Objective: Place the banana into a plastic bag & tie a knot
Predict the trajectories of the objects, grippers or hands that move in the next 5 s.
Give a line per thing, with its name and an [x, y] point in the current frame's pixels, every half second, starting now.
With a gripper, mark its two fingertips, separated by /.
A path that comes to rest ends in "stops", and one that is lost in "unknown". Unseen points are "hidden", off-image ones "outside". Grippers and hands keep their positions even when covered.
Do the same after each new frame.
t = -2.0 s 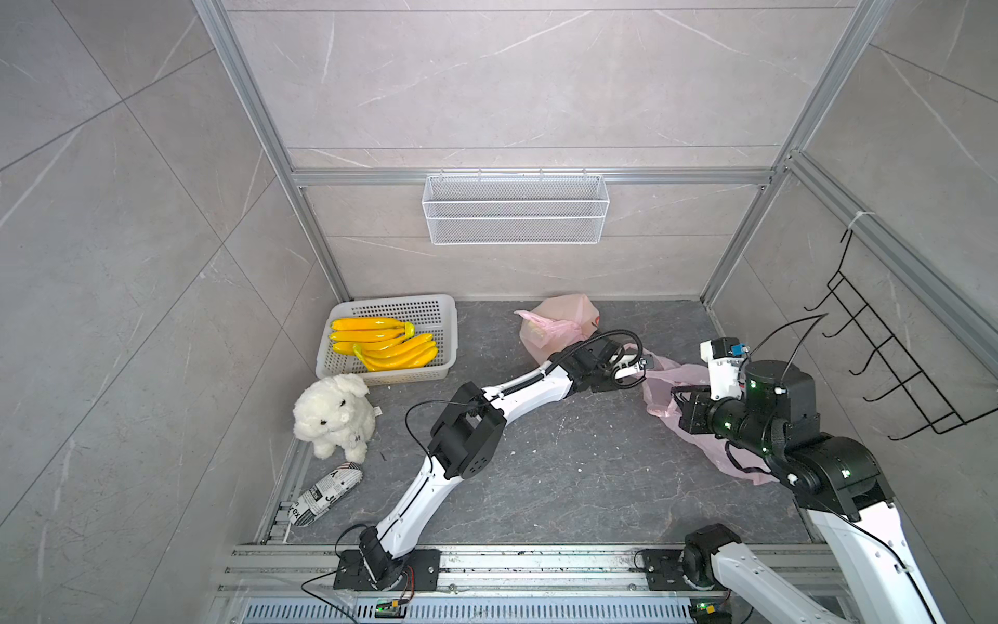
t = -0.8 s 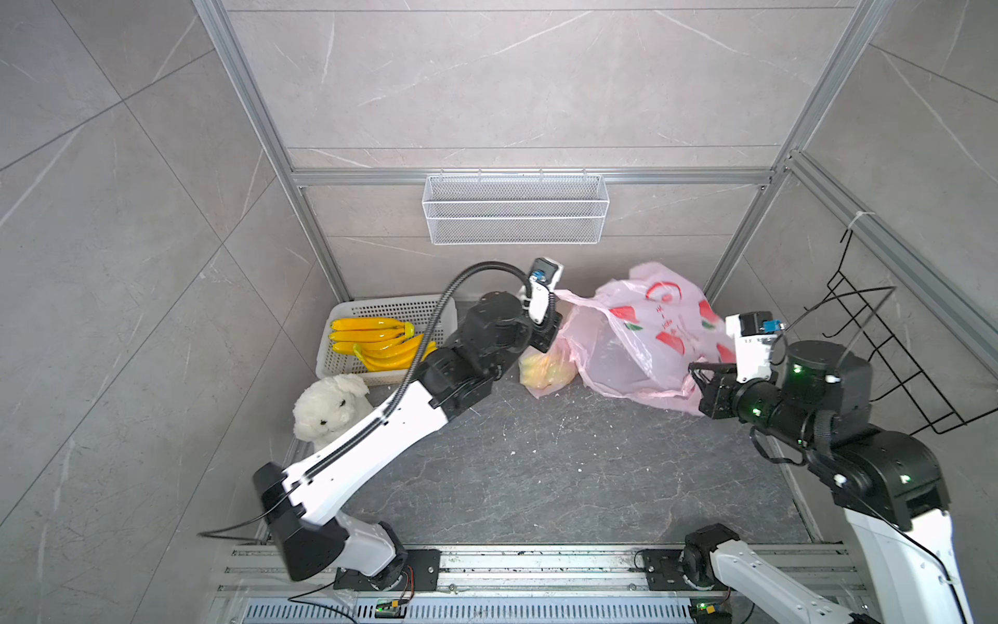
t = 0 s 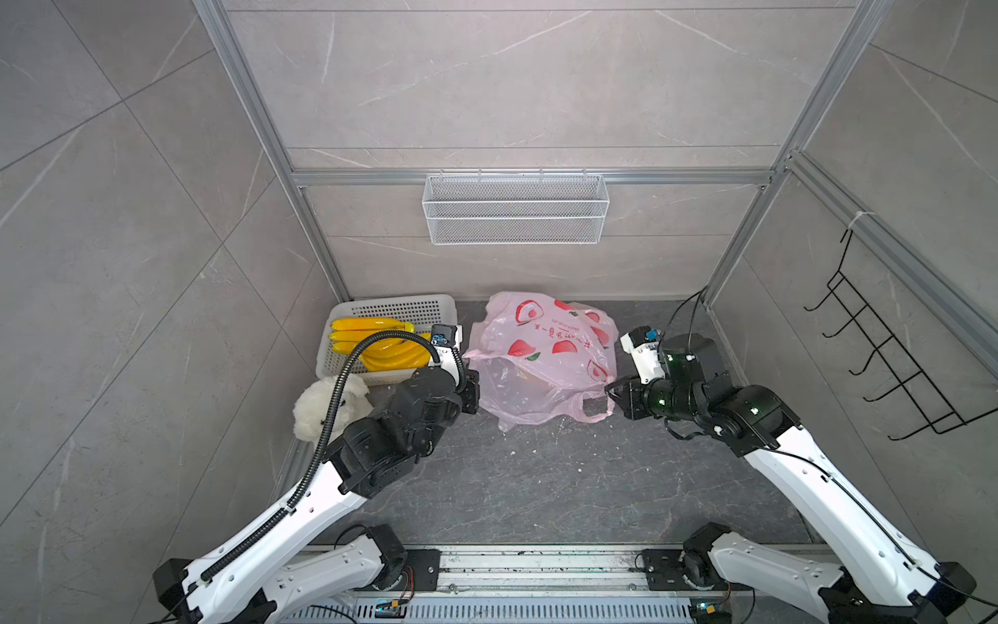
pink plastic bag with fruit print: [543, 359] [550, 364] [555, 357] [551, 363] [556, 393] [555, 416] [553, 417] [554, 420] stops
robot's left gripper: [467, 359]/[467, 359] [479, 357]/[479, 357] [483, 354]/[483, 354] [478, 349]/[479, 350] [475, 318]/[476, 318] [469, 310]/[484, 310] [402, 326]/[439, 318] [397, 326]/[430, 316] [395, 339]/[421, 334] [393, 340]/[412, 338] [397, 331]/[404, 330]
robot's right gripper: [606, 389]/[611, 388] [595, 376]/[634, 351] [524, 391]/[560, 360] [547, 362]/[558, 356] [560, 372]/[560, 372] [558, 371]/[558, 371] [558, 378]/[558, 378] [551, 381]/[551, 381] [549, 389]/[549, 389] stops

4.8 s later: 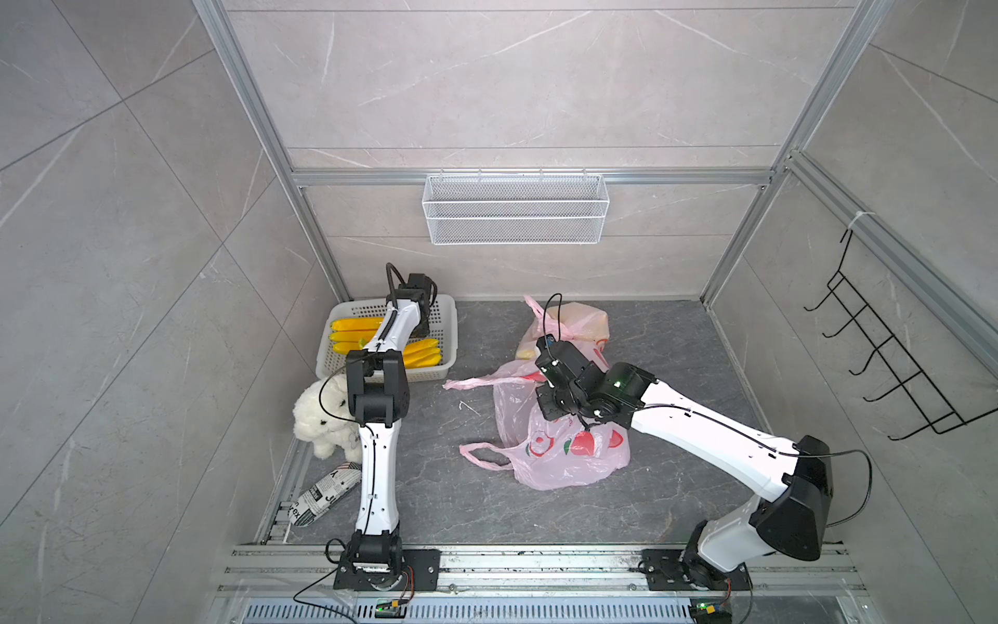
pink plastic bag with fruit print: [555, 426] [555, 424] [560, 420] [569, 415] [579, 413] [583, 406] [587, 408] [587, 417] [589, 428] stops
yellow banana bunch: [370, 332] [364, 326] [388, 320] [431, 324] [479, 371] [537, 407] [561, 413] [548, 397] [562, 412] [571, 422] [573, 424]
robot's left gripper: [393, 335]/[410, 334] [397, 326]/[402, 326] [403, 305]/[409, 304] [438, 342]/[443, 342] [458, 393]/[461, 396] [519, 424]/[521, 428] [543, 429]/[546, 433] [533, 408]/[537, 412] [550, 418]/[555, 421] [579, 443]/[584, 446] [556, 411]/[581, 430]
robot's right gripper: [548, 392]/[548, 392] [548, 392]/[548, 392] [548, 374]/[548, 374] [572, 374]/[572, 374] [577, 363]/[577, 363] [579, 360]/[579, 360] [586, 366]/[586, 366] [595, 375]/[595, 375] [600, 400]/[600, 400] [600, 400]/[601, 400] [620, 399]/[620, 399]

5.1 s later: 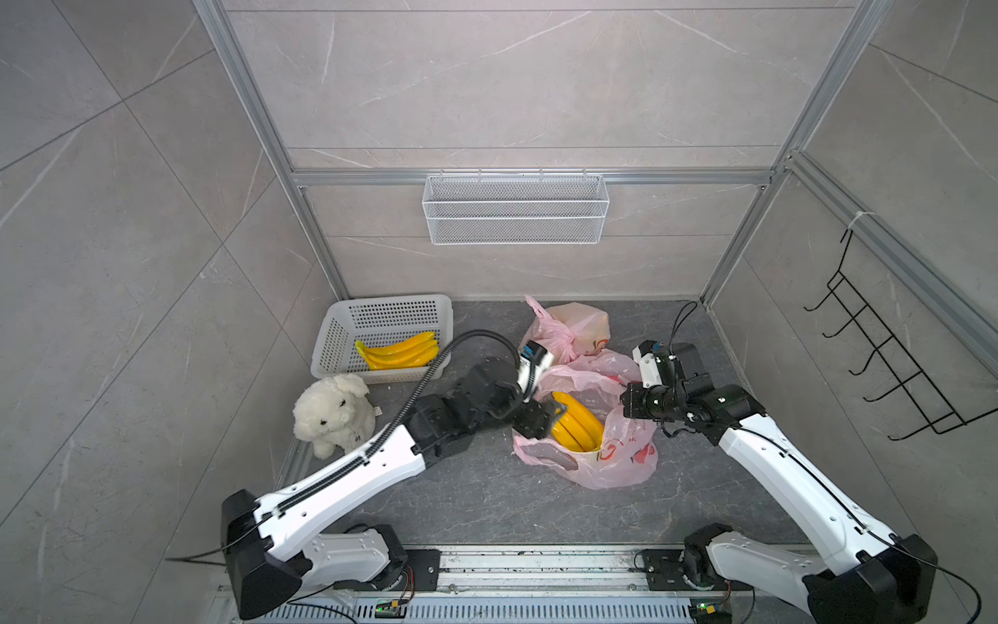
pink plastic bag with fruit print: [588, 426] [586, 424] [586, 426] [586, 426] [586, 426] [586, 424] [585, 421] [586, 414] [587, 405] [589, 406] [590, 415]
yellow banana bunch: [398, 351] [398, 351] [398, 351] [399, 353] [390, 351] [407, 340] [457, 317] [504, 330] [549, 368] [568, 389] [569, 397]
robot's left gripper: [536, 390]/[563, 406] [406, 345]/[439, 337] [415, 330]/[442, 324] [415, 343]/[434, 341] [414, 341]/[427, 340] [415, 321]/[417, 320] [472, 305]/[475, 305] [531, 366]/[534, 369] [544, 389]/[547, 392] [567, 407]/[570, 410] [566, 397]/[568, 400]
robot's right gripper: [622, 399]/[622, 399] [621, 398]/[621, 398] [617, 405]/[617, 405] [615, 404]/[615, 404] [614, 404]/[614, 404] [613, 399]/[613, 399] [611, 389]/[611, 389] [606, 375]/[606, 375] [603, 361]/[603, 361] [605, 368]/[605, 368] [600, 379]/[600, 379]

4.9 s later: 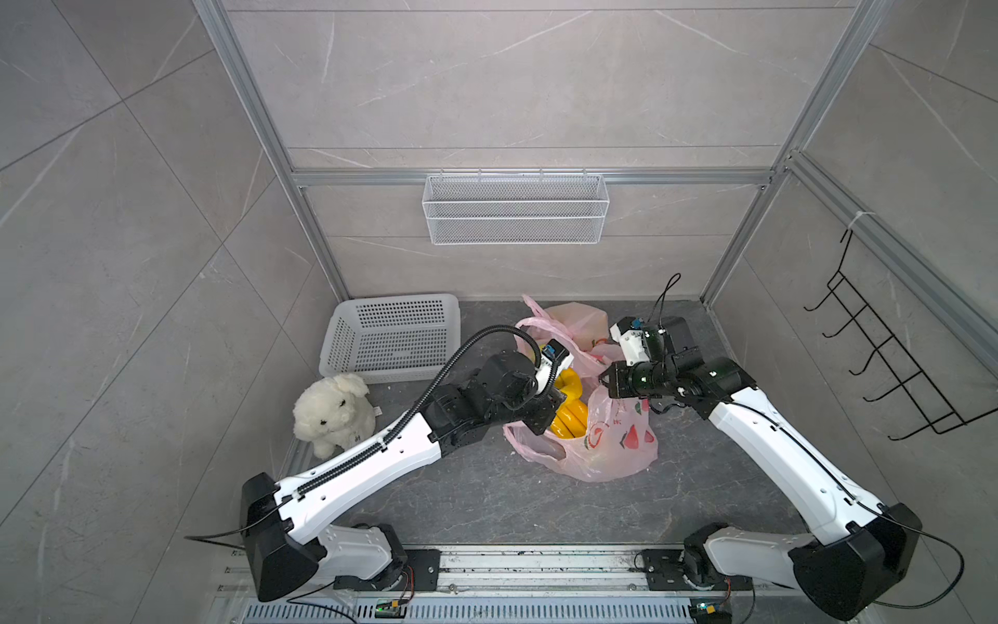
pink plastic bag with fruit print: [589, 413] [596, 424] [602, 432] [593, 431] [593, 430] [594, 427] [593, 422] [593, 421] [595, 426] [593, 429] [587, 433]
yellow banana bunch: [568, 424] [571, 431] [561, 435] [550, 443] [550, 443] [550, 441] [548, 444] [551, 451] [556, 456] stops
yellow banana bunch: [568, 396] [582, 399] [589, 409] [586, 414] [584, 414] [581, 409] [576, 405] [573, 406] [572, 412] [570, 415] [566, 418]
robot's left gripper: [561, 395]/[563, 397] [589, 406]/[591, 408] [587, 418]/[605, 435] [551, 384]/[572, 399] [546, 400]/[562, 412] [545, 409]/[545, 409] [551, 395]/[551, 395] [569, 364]/[570, 364] [580, 358]/[581, 359] [589, 370]/[589, 370] [586, 377]/[586, 377]
robot's right gripper: [600, 379]/[600, 379] [603, 384]/[603, 384] [618, 392]/[618, 392] [627, 402]/[627, 402] [627, 402]/[627, 402] [628, 398]/[628, 398] [613, 368]/[613, 368] [588, 352]/[594, 351] [608, 385]/[632, 378] [582, 386]/[599, 374] [578, 383]/[582, 380]

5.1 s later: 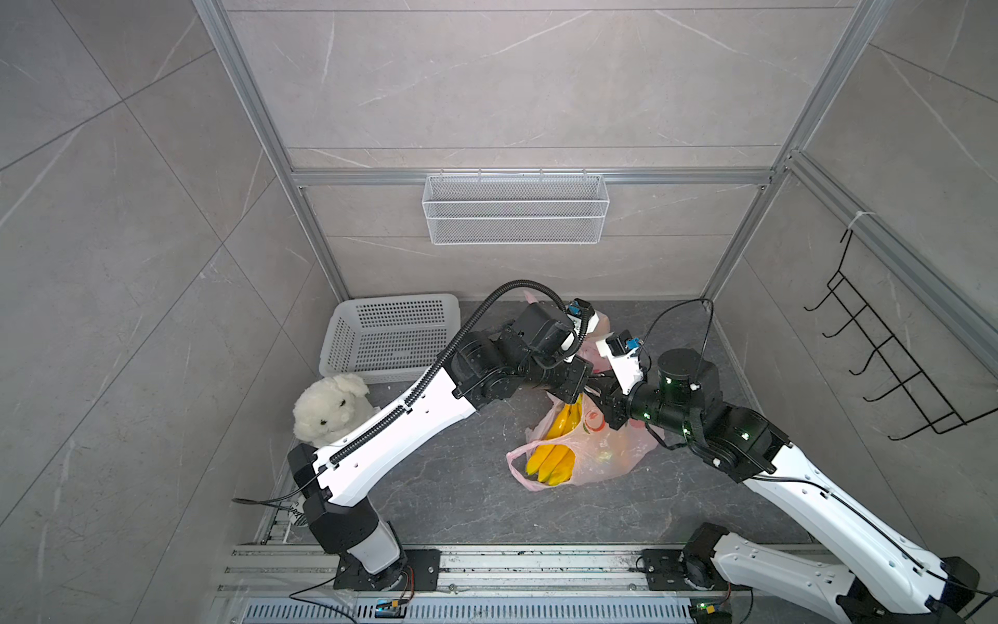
pink plastic bag with fruit print: [586, 434] [582, 437] [582, 437] [599, 427] [610, 437] [608, 441] [601, 440] [589, 438] [569, 442] [561, 440] [558, 437]
yellow banana bunch: [552, 463] [552, 463] [552, 463] [564, 465] [588, 482] [595, 491] [600, 490] [610, 487] [599, 486] [593, 486] [588, 487]
yellow banana bunch: [566, 418] [566, 418] [566, 418] [580, 424] [600, 442] [600, 450] [596, 453] [593, 455] [578, 457] [573, 457] [570, 456]
robot's left gripper: [586, 376]/[586, 376] [583, 378]/[583, 378] [582, 376]/[583, 376] [533, 364]/[561, 382] [568, 355]/[589, 385] [576, 350]/[595, 371] [564, 377]/[564, 377] [525, 394]/[530, 395] [499, 374]/[524, 392] [499, 386]/[528, 407] [498, 387]/[531, 404]
robot's right gripper: [578, 383]/[582, 379] [574, 386]/[583, 379] [575, 378]/[576, 377] [592, 374]/[592, 374] [615, 379]/[615, 379] [610, 393]/[610, 393] [618, 386]/[618, 386] [582, 357]/[582, 357] [586, 368]/[586, 368] [569, 370]/[569, 370] [543, 380]/[543, 380]

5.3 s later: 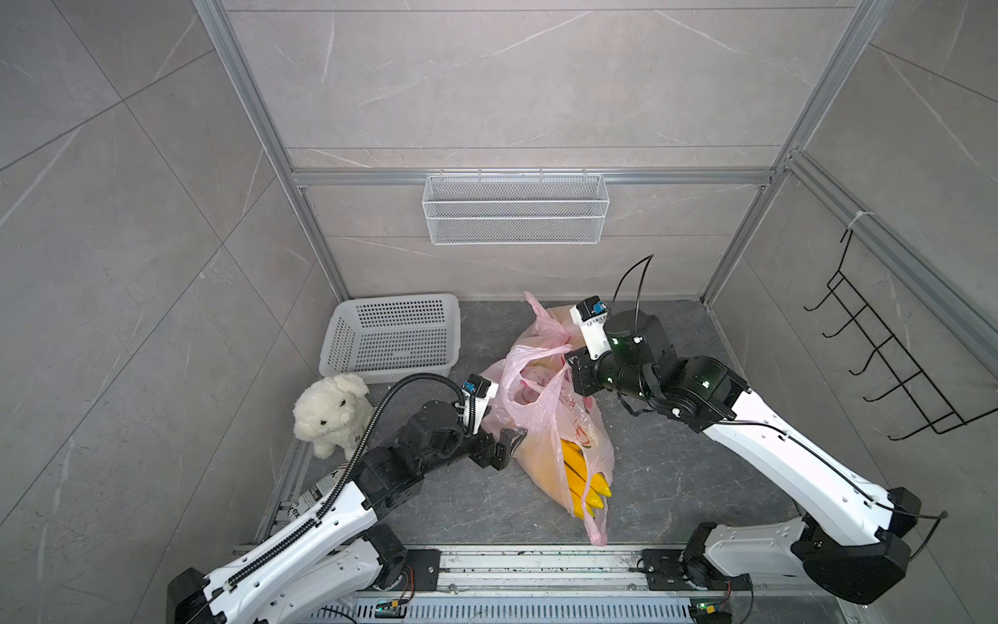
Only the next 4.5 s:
robot's left gripper: [491, 410]/[524, 431] [479, 352]/[519, 382] [535, 364]/[563, 397] [560, 385]/[569, 396] [560, 388]/[561, 388] [548, 375]/[549, 375] [543, 368]/[543, 368] stops
robot's right gripper: [567, 357]/[567, 357] [557, 369]/[557, 369] [552, 375]/[552, 375] [559, 369]/[559, 369] [560, 368]/[569, 363] [577, 442]/[606, 423] [584, 500]/[619, 475] [568, 529]/[601, 503] [560, 531]/[591, 508] [590, 519]/[591, 518]

